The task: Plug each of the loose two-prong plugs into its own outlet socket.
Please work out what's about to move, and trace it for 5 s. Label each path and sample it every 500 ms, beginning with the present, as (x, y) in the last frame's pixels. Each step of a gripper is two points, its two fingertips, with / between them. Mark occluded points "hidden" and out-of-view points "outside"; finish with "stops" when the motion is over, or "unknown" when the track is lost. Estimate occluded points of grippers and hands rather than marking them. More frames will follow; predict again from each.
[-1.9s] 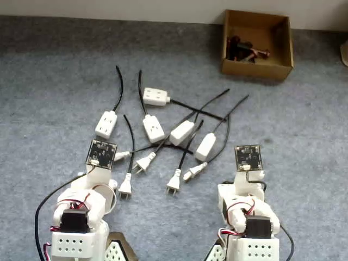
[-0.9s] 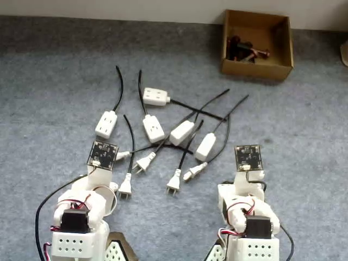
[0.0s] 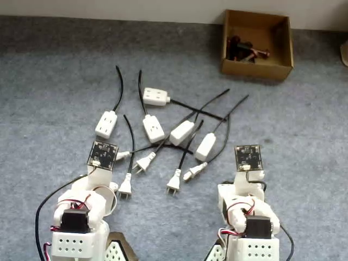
left gripper: (97, 181)/(102, 182) (97, 181)/(102, 182) (96, 180)/(101, 181) (93, 177)/(98, 178) (91, 174)/(97, 176) (89, 169)/(94, 171) (88, 161)/(94, 164) (93, 144)/(99, 146) (98, 134)/(109, 139) (99, 129)/(121, 138) (96, 127)/(120, 135)

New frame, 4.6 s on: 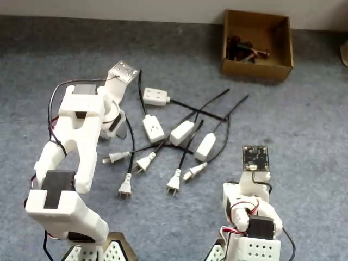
white outlet socket with black cord: (107, 123) (104, 122) (101, 121) (98, 121) (110, 123) (109, 123) stops
left gripper: (99, 128)/(123, 138) (96, 127)/(119, 135) (92, 126)/(115, 132) (89, 125)/(111, 129) (99, 117)/(120, 125) (98, 118)/(118, 125) (98, 127)/(115, 134) stops

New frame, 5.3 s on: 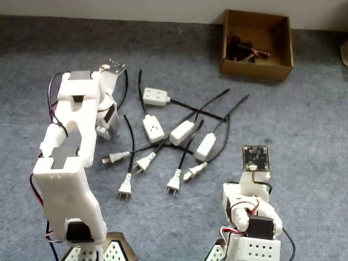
white outlet socket with black cord: (108, 125) (113, 120) (142, 127) (148, 151) (153, 170) (160, 161) (151, 139) (138, 127) (149, 145) (157, 151) (164, 155)
white outlet socket with black cord: (153, 127) (153, 127) (153, 127) (153, 127) (153, 127) (153, 127) (144, 114) (137, 104) stops
white outlet socket with black cord: (157, 97) (157, 97) (160, 98) (160, 98) (160, 98) (160, 98) (162, 97) (156, 89) stops
white outlet socket with black cord: (183, 132) (183, 132) (183, 132) hidden hidden (181, 130) (171, 117) (161, 103) (158, 101) stops
white two-prong plug with black cord: (122, 156) (122, 156) (122, 156) (122, 156) (122, 156) (122, 153) (114, 139) (108, 125) stops
white two-prong plug with black cord: (127, 183) (127, 183) (127, 183) (127, 183) (127, 183) (127, 183) (123, 172) (116, 163) stops
white two-prong plug with black cord: (147, 160) (147, 160) (147, 160) (147, 160) (147, 160) (147, 160) (134, 140) (130, 133) stops
white two-prong plug with black cord: (175, 179) (175, 179) (175, 179) (175, 179) (175, 179) (174, 179) (169, 172) (167, 172) (167, 172) (167, 172) (171, 174)
left gripper: (99, 127)/(115, 133) (103, 123)/(117, 131) (132, 129)/(145, 139) (137, 152)/(148, 164) (143, 169)/(152, 182) (149, 160)/(159, 172) (140, 139)/(150, 151) (128, 127)/(140, 138) (138, 145)/(150, 156) (147, 150)/(157, 162) (154, 154)/(164, 167)

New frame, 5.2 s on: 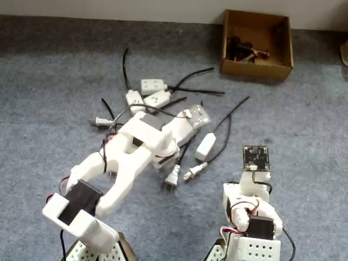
white outlet socket with black cord: (167, 157) (157, 148) stops
left gripper: (157, 156)/(166, 168) (146, 147)/(157, 159) (147, 147)/(158, 161) (147, 146)/(159, 160) (147, 145)/(161, 158) (147, 144)/(162, 157) (147, 138)/(166, 153) (130, 135)/(147, 150) (106, 144)/(120, 156) (99, 159)/(112, 170) (99, 164)/(112, 175)
right gripper: (244, 184)/(250, 184) (244, 184)/(250, 184) (244, 184)/(250, 184) (245, 184)/(250, 184) (246, 184)/(251, 184) (247, 184)/(252, 184) (247, 184)/(252, 184) (248, 184)/(254, 183) (250, 183)/(256, 182) (254, 180)/(259, 179) (255, 169)/(260, 169)

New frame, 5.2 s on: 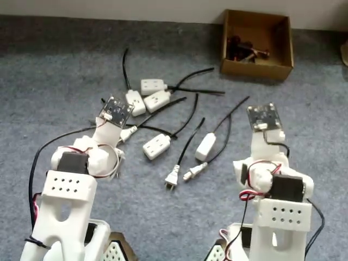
left gripper: (99, 165)/(113, 176) (95, 166)/(111, 175) (94, 166)/(111, 175) stops
right gripper: (254, 164)/(259, 163) (234, 161)/(242, 159) (223, 159)/(234, 157) (213, 158)/(227, 156) (206, 159)/(221, 159) (201, 162)/(217, 163) (197, 162)/(214, 167) (196, 161)/(211, 170) (190, 167)/(204, 176) (192, 168)/(205, 179) (194, 168)/(205, 180)

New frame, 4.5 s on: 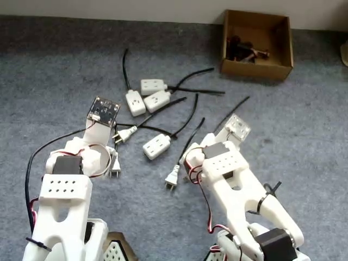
right gripper: (192, 168)/(205, 179) (194, 168)/(205, 180) (196, 169)/(205, 180) (197, 170)/(206, 180) (198, 170)/(206, 179) (199, 171)/(206, 179) (199, 170)/(208, 178) (197, 166)/(210, 175) (196, 164)/(209, 175) (196, 167)/(209, 179) (197, 171)/(207, 181)

